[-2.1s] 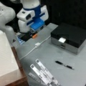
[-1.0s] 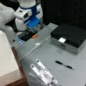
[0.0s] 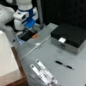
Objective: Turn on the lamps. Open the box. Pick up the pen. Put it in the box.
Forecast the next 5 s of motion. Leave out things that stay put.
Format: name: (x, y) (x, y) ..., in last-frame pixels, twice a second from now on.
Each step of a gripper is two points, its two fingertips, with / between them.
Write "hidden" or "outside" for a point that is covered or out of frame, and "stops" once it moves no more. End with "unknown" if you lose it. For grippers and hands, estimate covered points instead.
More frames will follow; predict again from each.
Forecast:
gripper: (25, 32)/(32, 27) (26, 34)/(33, 28) (26, 36)/(33, 30) (27, 37)/(34, 31) (29, 37)/(34, 33) (30, 37)/(32, 36) (31, 38)/(31, 38) (33, 40)/(33, 40) (35, 42)/(35, 42) (36, 43)/(36, 43) (37, 44)/(37, 44)

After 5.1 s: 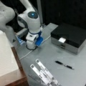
gripper: (37, 44)/(37, 44) (37, 45)/(37, 45) (36, 46)/(36, 46) (34, 42)/(35, 42) (34, 38)/(34, 38) (34, 34)/(34, 34) (33, 33)/(35, 31) (31, 35)/(37, 29) (33, 34)/(40, 28) (40, 34)/(47, 27) (50, 35)/(57, 26)

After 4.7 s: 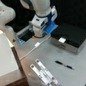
gripper: (44, 34)/(51, 26) (52, 36)/(59, 27) (57, 39)/(63, 30) (60, 40)/(65, 31) (60, 42)/(65, 32) (60, 44)/(64, 34) (60, 45)/(65, 35) (61, 45)/(65, 35) (61, 44)/(64, 35) (61, 44)/(64, 35) (62, 41)/(63, 38)

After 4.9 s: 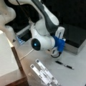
black box lid: (71, 33) (71, 33) (71, 33) (71, 32) (72, 30) (72, 28) (73, 25) (74, 23) (76, 20) (77, 19) (76, 20)
gripper: (62, 42)/(63, 38) (63, 39)/(63, 38) (62, 39)/(63, 38) (63, 37)/(63, 36) (64, 33)/(64, 32) (65, 27)/(65, 27) (67, 22)/(67, 21) (70, 17)/(70, 16) (73, 11)/(73, 10) (75, 10)/(75, 9) (74, 15)/(76, 9)

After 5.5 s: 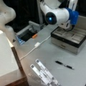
black box lid: (75, 21) (76, 21) (76, 19) (76, 19) (76, 19) (77, 18) (78, 17) (78, 17) (78, 16) stops
gripper: (73, 17)/(76, 6) (73, 17)/(76, 6) (72, 18)/(77, 7) (71, 18)/(76, 7) (71, 17)/(76, 6) (71, 15)/(76, 5) (71, 14)/(76, 4) (70, 14)/(76, 4) (70, 10)/(76, 0) (70, 8)/outside (69, 8)/outside

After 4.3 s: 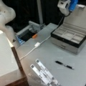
gripper: (70, 9)/outside (69, 8)/outside (68, 9)/outside (67, 17)/(72, 7) (65, 26)/(70, 16) (64, 33)/(67, 24) (66, 39)/(66, 30) (68, 50)/(66, 41) (68, 56)/(65, 47) (69, 58)/(65, 48) (68, 61)/(63, 51)

